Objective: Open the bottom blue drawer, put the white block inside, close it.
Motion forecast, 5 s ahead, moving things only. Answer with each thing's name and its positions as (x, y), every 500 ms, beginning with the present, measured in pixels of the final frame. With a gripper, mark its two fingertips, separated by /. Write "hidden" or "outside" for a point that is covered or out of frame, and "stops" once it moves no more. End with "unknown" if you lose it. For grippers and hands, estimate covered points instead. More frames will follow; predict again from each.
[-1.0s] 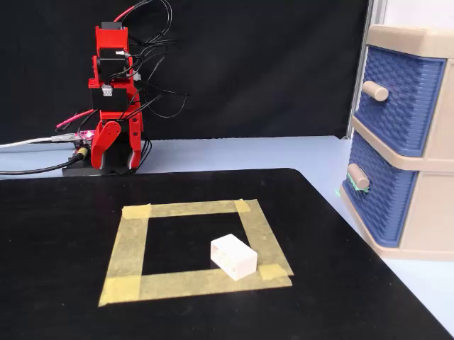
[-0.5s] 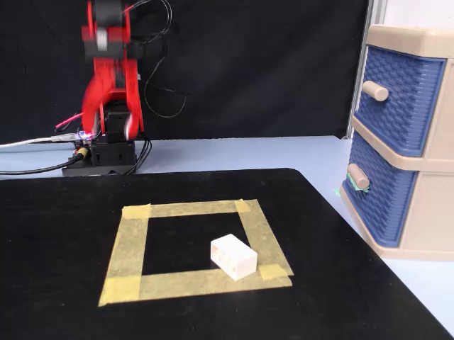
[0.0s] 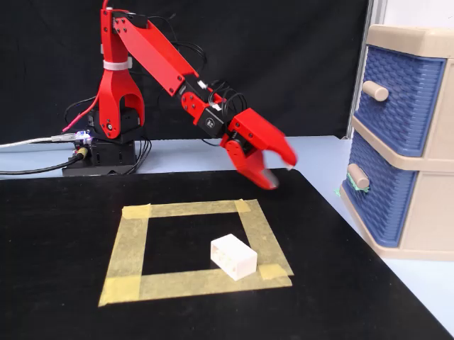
white block: (233, 257) (233, 257) (233, 257) (233, 257) (233, 257) (233, 257) (233, 257) (239, 259) (212, 188) (289, 98) hidden
blue drawer with green-marked handle: (426, 187) (426, 187) (426, 187) (412, 186) (377, 184) (342, 181) (342, 181) (342, 181) (342, 181) (342, 181) (349, 182)
red robot gripper: (274, 187)/(293, 165) (342, 202)/(357, 171) (346, 193)/(358, 169) (328, 178)/(342, 160) (277, 157)/(302, 142) (225, 135)/(262, 123) (226, 230)/(262, 218) (220, 274)/(258, 258) (186, 203)/(233, 198) (280, 122)/(316, 106) (308, 160)/(345, 144)

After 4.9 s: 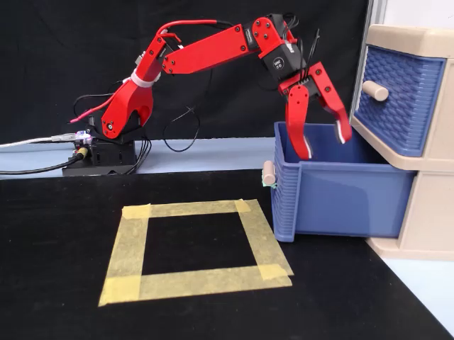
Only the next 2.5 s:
blue drawer with green-marked handle: (342, 181) (377, 184) (413, 186) (421, 187) (423, 187) (425, 187)
red robot gripper: (307, 158)/(345, 142) (310, 166)/(347, 152) (314, 173)/(350, 162) (257, 173)/(293, 165) (186, 170)/(222, 166) (114, 168)/(150, 167)

